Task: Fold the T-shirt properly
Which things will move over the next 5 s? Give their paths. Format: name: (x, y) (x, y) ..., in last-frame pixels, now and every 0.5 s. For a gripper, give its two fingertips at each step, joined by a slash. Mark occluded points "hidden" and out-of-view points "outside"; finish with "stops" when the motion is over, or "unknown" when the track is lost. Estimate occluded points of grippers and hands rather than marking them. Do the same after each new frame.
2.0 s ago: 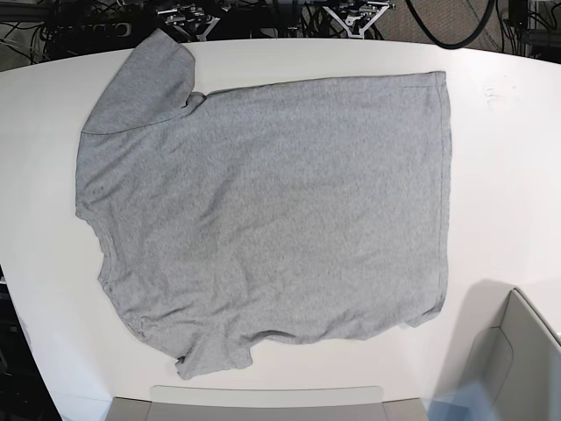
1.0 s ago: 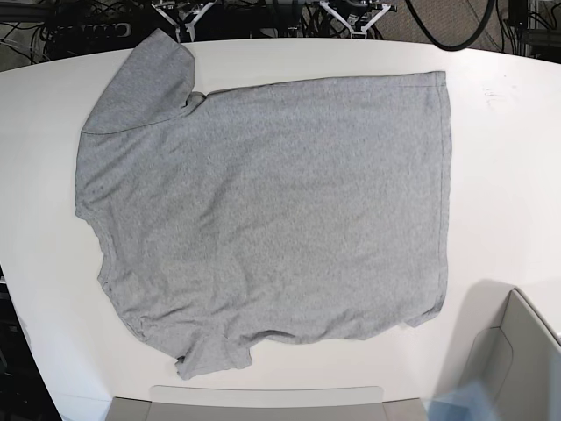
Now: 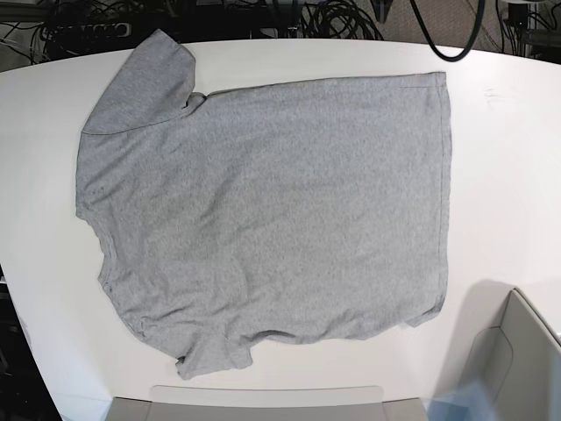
robot's left gripper: (377, 3)/(377, 3) (382, 13)/(382, 13) (382, 13)/(382, 13) (382, 14)/(382, 14) (382, 14)/(382, 14) (411, 43)/(411, 43) (429, 70)/(429, 70) (446, 64)/(446, 64) (414, 87)/(414, 87) (412, 79)/(412, 79) (411, 84)/(411, 84)
robot's right gripper: (175, 12)/(175, 12) (131, 46)/(117, 46) (113, 66)/(98, 64) (137, 81)/(123, 78) (147, 78)/(135, 75) (134, 83)/(122, 79) (132, 83)/(120, 79) (132, 83)/(120, 79) (132, 82)/(120, 79) (134, 72)/(134, 72) (131, 93)/(131, 93)

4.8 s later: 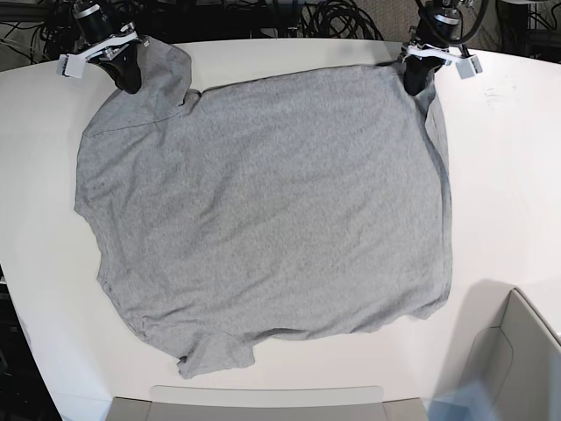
grey T-shirt: (260, 204) (261, 208) (263, 215) (265, 231) (267, 248) (269, 257) (270, 260) (276, 263) stops
robot's left gripper: (405, 73)/(405, 73) (427, 96)/(427, 96) (438, 116)/(438, 116) (439, 166)/(439, 166) (437, 199)/(437, 199) (434, 218)/(434, 218) (438, 221)/(438, 221) (465, 229)/(465, 229) (445, 237)/(445, 237) (471, 222)/(471, 222) (475, 225)/(475, 225)
robot's right gripper: (129, 91)/(129, 91) (121, 107)/(121, 107) (85, 149)/(85, 149) (78, 201)/(78, 201) (83, 218)/(82, 218) (98, 240)/(98, 240) (100, 262)/(89, 261) (104, 270)/(86, 270) (144, 255)/(126, 259) (164, 239)/(146, 245) (138, 228)/(121, 231)

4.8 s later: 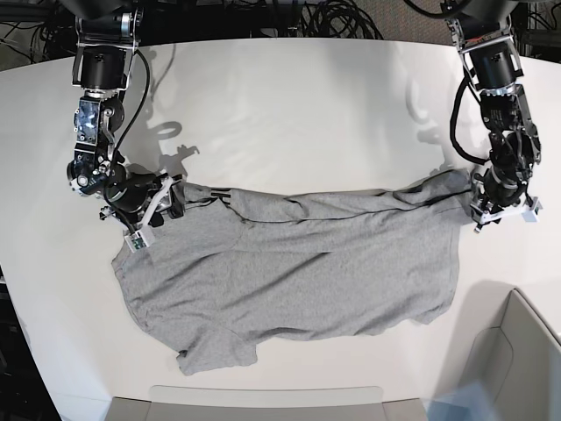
grey T-shirt: (280, 266) (280, 265) (280, 265) (279, 262) (277, 248) (276, 225) (275, 217) (278, 196) (284, 160) stops
robot's left gripper: (472, 221)/(472, 221) (421, 221)/(421, 221) (420, 203)/(420, 203) (431, 179)/(431, 179) (423, 140)/(423, 140) (448, 145)/(448, 145) (403, 158)/(403, 158) (419, 103)/(419, 103) (451, 77)/(451, 77) (468, 136)/(468, 136) (451, 137)/(451, 137)
robot's right gripper: (175, 216)/(157, 222) (146, 228)/(128, 232) (165, 231)/(164, 231) (137, 224)/(137, 224) (137, 185)/(137, 185) (112, 181)/(112, 181) (138, 193)/(138, 193) (143, 149)/(143, 149) (142, 111)/(142, 111) (114, 227)/(114, 227) (159, 236)/(159, 236)

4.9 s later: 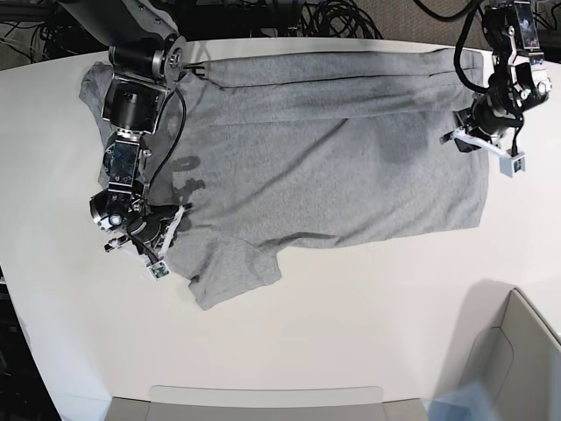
grey T-shirt: (284, 159) (283, 158) (282, 157) (282, 157) (282, 157) (282, 157) (282, 157) (282, 157) (278, 155) (275, 141) (273, 124)
robot's left gripper: (453, 138)/(453, 138) (451, 150)/(451, 150) (447, 146)/(447, 146) (447, 147)/(447, 147) (454, 183)/(454, 183) (456, 234)/(456, 234) (443, 220)/(443, 220) (439, 218)/(439, 218) (452, 225)/(452, 225) (457, 175)/(457, 175) (454, 146)/(454, 146)
robot's right gripper: (162, 245)/(162, 245) (145, 206)/(145, 206) (151, 278)/(132, 287) (170, 264)/(151, 269) (190, 258)/(172, 264) (187, 256)/(169, 262) (187, 255)/(169, 261) (181, 261)/(180, 262) (163, 262)/(163, 262) (141, 224)/(140, 225) (111, 197)/(110, 197)

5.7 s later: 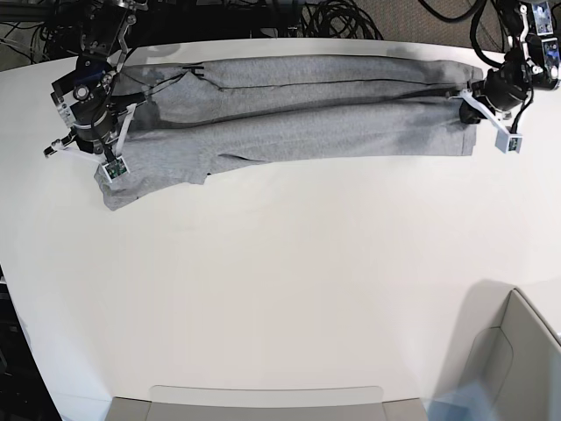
grey T-shirt: (272, 118) (272, 118) (272, 118) (266, 128) (260, 141) (255, 153) stops
robot's left gripper: (459, 110)/(459, 110) (455, 102)/(455, 102) (461, 110)/(461, 110) (460, 111)/(460, 111) (436, 115)/(436, 115) (438, 130)/(438, 130) (462, 148)/(462, 148) (458, 149)/(458, 149) (462, 148)/(462, 148) (453, 149)/(453, 149) (448, 139)/(448, 139)
robot's right gripper: (99, 149)/(98, 149) (114, 139)/(100, 145) (116, 147)/(98, 155) (133, 163)/(133, 164) (148, 150)/(147, 150) (127, 179)/(126, 179) (127, 176)/(126, 177) (127, 175)/(126, 175) (127, 175)/(126, 175) (127, 175)/(126, 175) (122, 172)/(122, 172)

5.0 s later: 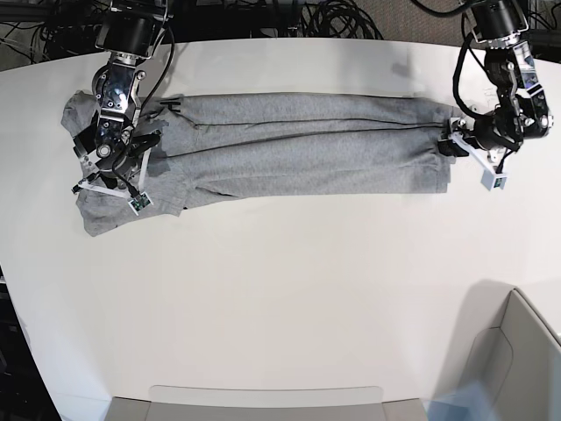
grey T-shirt: (251, 152) (249, 152) (249, 152) (249, 152) (249, 152) (249, 152) (283, 149) (289, 150) (294, 150) (286, 150) (275, 149)
robot's left gripper: (448, 139)/(448, 139) (433, 135)/(433, 135) (450, 139)/(450, 139) (436, 129)/(436, 129) (431, 123)/(429, 123) (429, 123)/(427, 122) (475, 131)/(473, 130) (518, 163)/(516, 162) (464, 160)/(462, 159) (346, 164)/(344, 163) (317, 157)/(314, 156)
robot's right gripper: (122, 172)/(122, 172) (121, 171)/(121, 172) (116, 192)/(116, 193) (120, 191)/(119, 191) (120, 189)/(119, 190) (120, 188)/(120, 188) (114, 204)/(114, 205) (103, 204)/(103, 204) (107, 203)/(107, 203) (112, 193)/(111, 193) (107, 193)/(107, 193)

